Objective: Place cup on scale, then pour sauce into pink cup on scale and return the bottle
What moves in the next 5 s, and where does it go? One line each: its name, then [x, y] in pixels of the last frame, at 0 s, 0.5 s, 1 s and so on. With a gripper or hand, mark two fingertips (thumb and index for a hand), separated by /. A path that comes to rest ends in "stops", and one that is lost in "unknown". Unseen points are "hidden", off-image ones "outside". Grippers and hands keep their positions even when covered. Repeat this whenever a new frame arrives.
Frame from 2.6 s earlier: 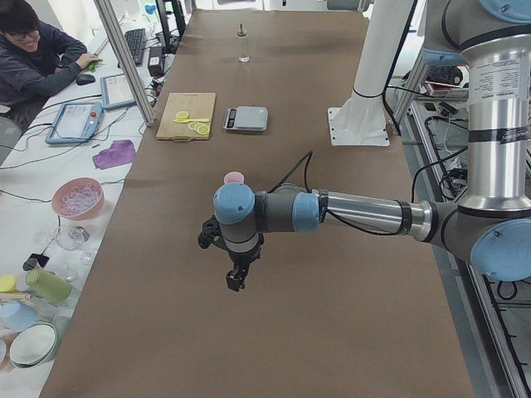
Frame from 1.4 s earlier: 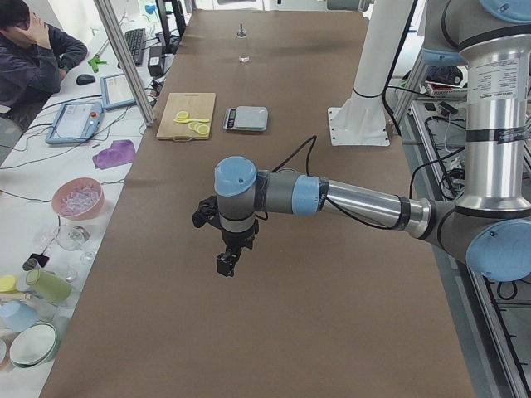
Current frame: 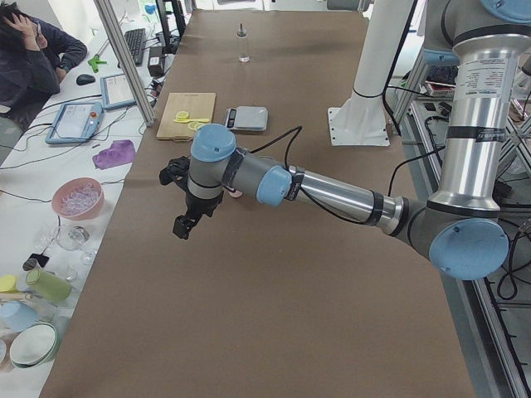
pink cup: [235, 184] [235, 184] [235, 184] [235, 184] [235, 184] [235, 184] [234, 180] [232, 160] [230, 141] [237, 126] [244, 111]
hand on the left: [10, 27]/[13, 14] [11, 27]/[14, 14] [12, 27]/[14, 14] [13, 27]/[14, 14] [14, 28]/[14, 15] [14, 28]/[15, 15] [16, 29]/[17, 16] [25, 32]/[29, 17] [34, 35]/[41, 18] [31, 33]/[38, 17] [28, 31]/[36, 16]
hand on the right: [59, 73]/[58, 81] [59, 73]/[58, 81] [59, 73]/[58, 81] [59, 73]/[58, 81] [59, 73]/[58, 81] [59, 73]/[58, 81] [59, 73]/[58, 81] [60, 72]/[59, 81] [61, 72]/[59, 80] [56, 61]/[54, 64] [52, 49]/[49, 48]
robot's left gripper: [184, 233]/[206, 213] [204, 216]/[215, 194] [221, 198]/[227, 178] [219, 193]/[225, 176] [221, 193]/[227, 178] [226, 193]/[230, 183] [230, 188]/[230, 188] [230, 176]/[230, 176] [227, 147]/[227, 147] [240, 120]/[240, 120] [246, 108]/[246, 108]

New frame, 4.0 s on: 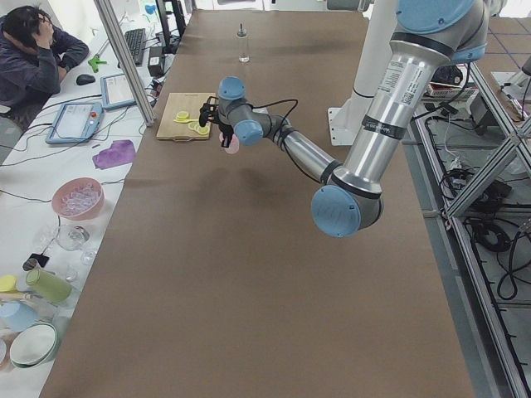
pink cup: [230, 141] [237, 126] [244, 112] [247, 105] stops
hand on the left: [34, 35]/[41, 18] [31, 33]/[38, 17] [28, 31]/[36, 16] [30, 32]/[39, 20] [37, 35]/[47, 27] [31, 33]/[37, 23] [23, 29]/[25, 15] [37, 30]/[42, 18] [51, 32]/[60, 22] [46, 40]/[57, 32] [46, 43]/[57, 37]
hand on the right: [61, 72]/[59, 80] [56, 61]/[54, 64] [52, 49]/[49, 48] [46, 35]/[43, 30] [40, 18]/[36, 10] [42, 23]/[40, 22] [47, 39]/[50, 48] outside outside [39, 32]/[34, 26] [38, 30]/[33, 23]
robot's left gripper: [227, 147]/[227, 147] [240, 121]/[240, 120] [246, 108]/[246, 108] [247, 108]/[247, 108] [247, 109]/[247, 109] [246, 109]/[246, 109] [247, 108]/[247, 108] [247, 109]/[247, 105] [246, 108]/[248, 96] [237, 117]/[242, 103] [213, 151]/[224, 137]

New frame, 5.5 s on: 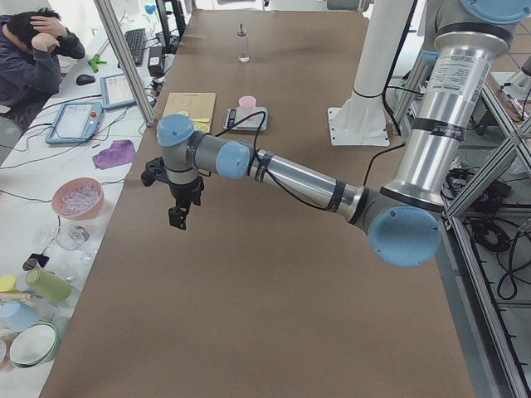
hand on the left: [46, 47]/[56, 43] [45, 47]/[56, 43] [45, 47]/[56, 42] [45, 46]/[56, 42] [44, 46]/[55, 42] [43, 46]/[54, 42] [32, 39]/[40, 32] [18, 31]/[24, 22] stops
hand on the right: [37, 28]/[32, 19] [37, 28]/[32, 19] [37, 28]/[32, 19] [37, 28]/[32, 19] [37, 28]/[32, 19] [37, 26]/[32, 18] [29, 25]/[22, 16] [18, 23]/[11, 15] stops
robot's left gripper: [184, 226]/[198, 204] [196, 252]/[208, 226] [200, 254]/[212, 228] [201, 255]/[213, 229] [201, 254]/[213, 228] [201, 254]/[212, 228] [200, 253]/[212, 227] [200, 251]/[212, 225] stops
robot's right gripper: [266, 10]/[265, 5] [264, 23]/[264, 17] [260, 38]/[261, 30] [256, 49]/[257, 41] [249, 56]/[250, 48] [247, 58]/[247, 50] [245, 58]/[246, 50] stops

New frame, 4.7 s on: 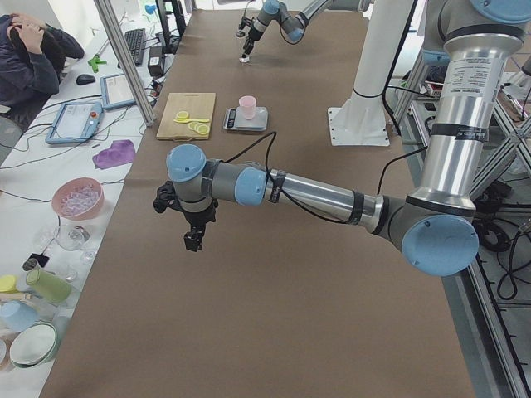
hand on the left: [17, 31]/[22, 22] [18, 30]/[24, 21] [20, 29]/[26, 20] [17, 38]/[22, 33] [10, 56]/[13, 57] [11, 73]/[13, 79] [30, 88]/[32, 94] [21, 94]/[23, 99] [15, 95]/[17, 101] stops
hand on the right: [17, 24]/[10, 17] [16, 23]/[9, 17] [15, 23]/[8, 17] [14, 21]/[7, 15] [12, 19]/[5, 11] [18, 26]/[15, 19] [39, 54]/[51, 52] [24, 62]/[36, 60] [16, 64]/[27, 61] [12, 65]/[22, 60] [17, 65]/[27, 60]

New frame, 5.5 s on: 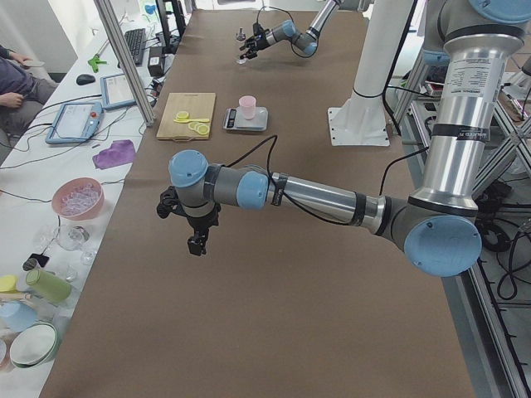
clear glass sauce bottle: [241, 48] [242, 50] [243, 52] [244, 54] [245, 57] [245, 58] [245, 59] [246, 58] [248, 58] [249, 60] [250, 62]
hand on the right: [22, 65]/[32, 60] [21, 62]/[30, 58] [18, 58]/[26, 55] [11, 51]/[18, 49] [4, 45]/[9, 44] stops
robot's left gripper: [203, 252]/[215, 227] [206, 257]/[217, 231] [208, 259]/[219, 233] [209, 259]/[219, 232] [209, 259]/[220, 233] [209, 260]/[220, 234] [211, 262]/[221, 235] [212, 263]/[222, 236] stops
robot's right gripper: [240, 60]/[239, 53] [240, 62]/[240, 54] [242, 64]/[241, 55] [244, 66]/[243, 56] [244, 70]/[244, 59] [244, 71]/[244, 59] [246, 70]/[246, 57] [247, 66]/[247, 53] [250, 64]/[249, 51] stops

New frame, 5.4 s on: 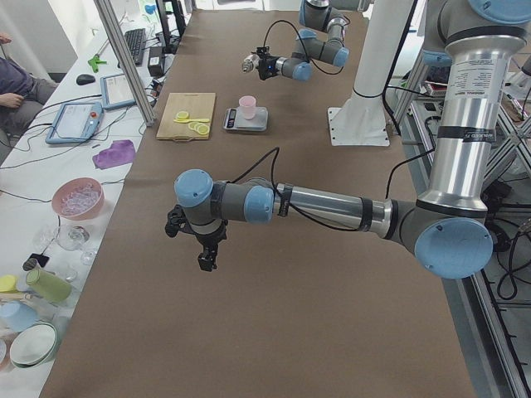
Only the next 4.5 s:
clear glass sauce bottle: [251, 63] [251, 65] [252, 68] [252, 70] [252, 72] stops

